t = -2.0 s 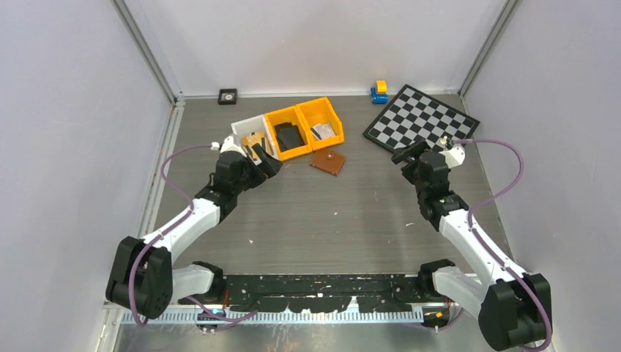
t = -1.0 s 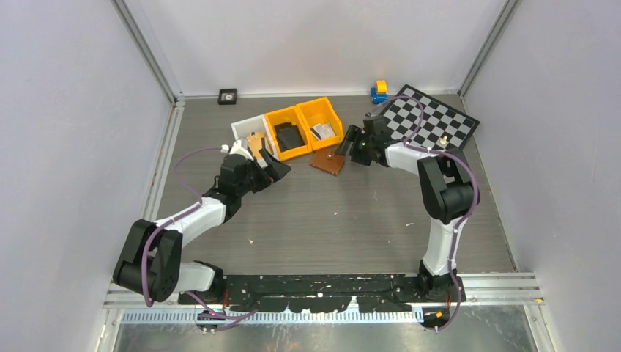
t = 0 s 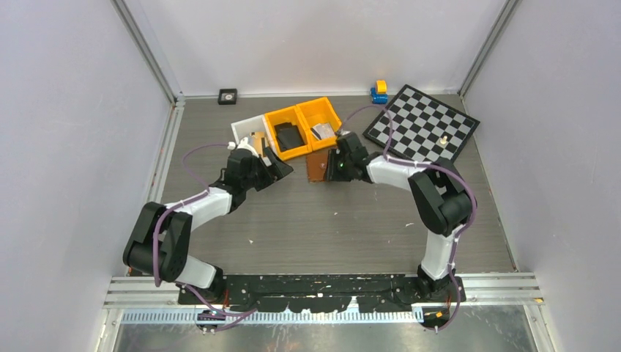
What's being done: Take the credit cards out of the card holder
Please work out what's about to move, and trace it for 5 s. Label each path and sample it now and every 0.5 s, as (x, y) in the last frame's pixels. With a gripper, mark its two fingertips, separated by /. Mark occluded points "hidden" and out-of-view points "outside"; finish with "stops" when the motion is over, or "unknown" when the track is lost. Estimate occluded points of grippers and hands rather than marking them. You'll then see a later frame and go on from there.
brown leather card holder: (317, 166) (315, 166) (318, 167) (316, 167) (318, 174) (323, 163) (321, 165) (316, 167) (316, 175) (318, 178) (311, 178)
robot's left gripper: (275, 177)/(291, 168) (290, 179)/(304, 172) (297, 182)/(311, 176) (302, 179)/(314, 174) (294, 181)/(307, 176) (278, 177)/(298, 168) (298, 176)/(309, 169) (307, 176)/(310, 174) (308, 182)/(308, 182) (310, 183)/(311, 183) (304, 181)/(305, 181)
robot's right gripper: (325, 178)/(333, 178) (322, 176)/(341, 176) (321, 172)/(334, 174) (324, 172)/(325, 172) (327, 177)/(328, 177) (334, 167)/(334, 167) (331, 170)/(331, 170) (327, 171)/(327, 171) (323, 170)/(339, 174) (318, 174)/(331, 177) (317, 174)/(328, 175)

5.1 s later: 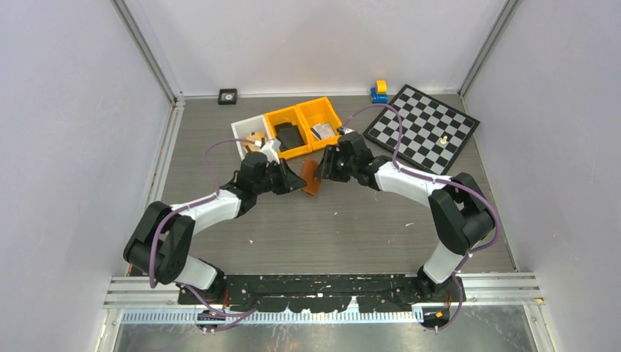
robot's left gripper: (303, 182)/(304, 182) (295, 178)/(297, 177) (305, 181)/(305, 180) (302, 180)/(302, 180) (300, 181)/(301, 180) (297, 178)/(298, 178) (298, 178)/(299, 178) (300, 180)/(301, 180) (301, 180)/(302, 180) (301, 186)/(311, 183) (285, 182)/(306, 177)

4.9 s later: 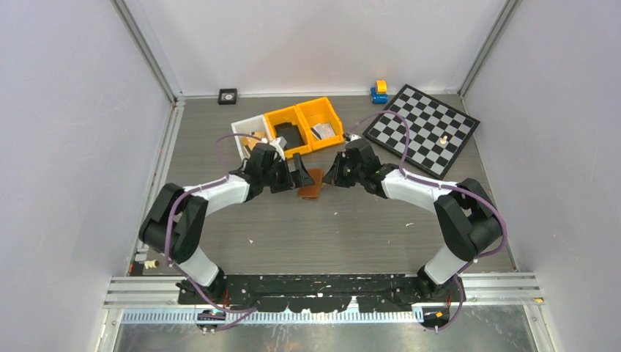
robot's left gripper: (293, 187)/(313, 181) (278, 182)/(296, 175) (299, 184)/(318, 183) (305, 185)/(313, 185) (300, 178)/(301, 178) (294, 179)/(294, 179) (296, 185)/(297, 185) (296, 188)/(297, 188) (296, 189)/(297, 188) (290, 181)/(295, 180) (281, 175)/(299, 168)
robot's right gripper: (325, 180)/(325, 180) (325, 180)/(325, 180) (324, 178)/(324, 178) (324, 178)/(324, 178) (327, 177)/(327, 177) (338, 171)/(338, 171) (335, 170)/(342, 173) (332, 176)/(341, 180) stops

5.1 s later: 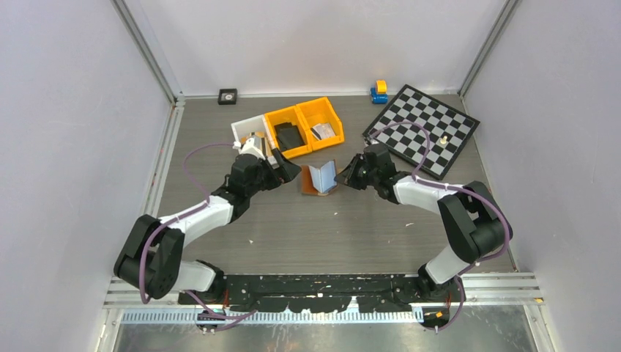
brown leather card holder: (319, 179) (314, 181) (321, 179) (321, 180) (321, 180) (320, 180) (321, 182) (321, 191) stops
robot's left gripper: (280, 175)/(299, 167) (268, 172)/(287, 165) (277, 178)/(297, 171) (288, 184)/(308, 177) (297, 187)/(315, 182) (305, 186)/(309, 185) (307, 185)/(308, 185) (305, 195)/(306, 195) (305, 194)/(305, 194) (303, 193)/(310, 192) (305, 193)/(314, 192)
robot's right gripper: (337, 179)/(337, 179) (331, 179)/(331, 179) (338, 178)/(338, 178) (339, 182)/(340, 182) (338, 183)/(340, 184) (338, 183)/(339, 183) (340, 174)/(350, 178) (339, 175)/(345, 177) (333, 185)/(333, 185) (329, 188)/(329, 188) (327, 188)/(327, 188)

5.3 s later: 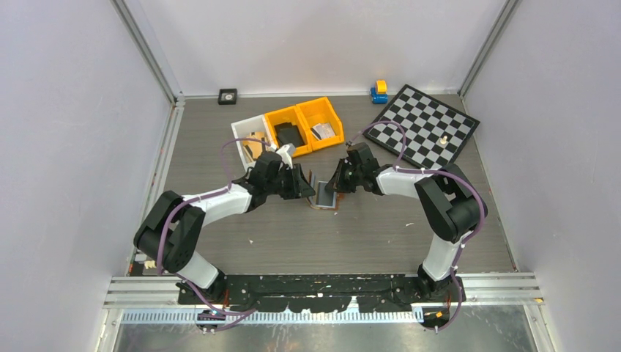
robot's right gripper: (327, 188)/(327, 188) (327, 188)/(327, 188) (327, 188)/(328, 188) (335, 178)/(336, 178) (328, 188)/(328, 188) stops

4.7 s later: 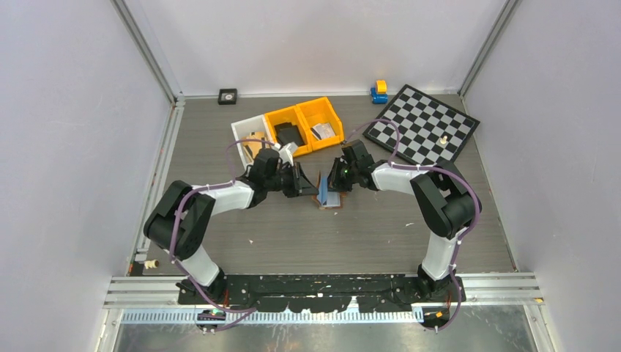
robot's left gripper: (317, 192)/(318, 192) (315, 191)/(316, 190) (305, 193)/(305, 193) stops
robot's right gripper: (323, 189)/(323, 189) (330, 189)/(330, 189) (334, 187)/(336, 188) (331, 181)/(333, 182) (326, 178)/(335, 184) (321, 184)/(326, 186) (315, 188)/(323, 191) (316, 188)/(324, 192) (320, 187)/(329, 190) (329, 179)/(341, 185) (338, 183)/(339, 184)

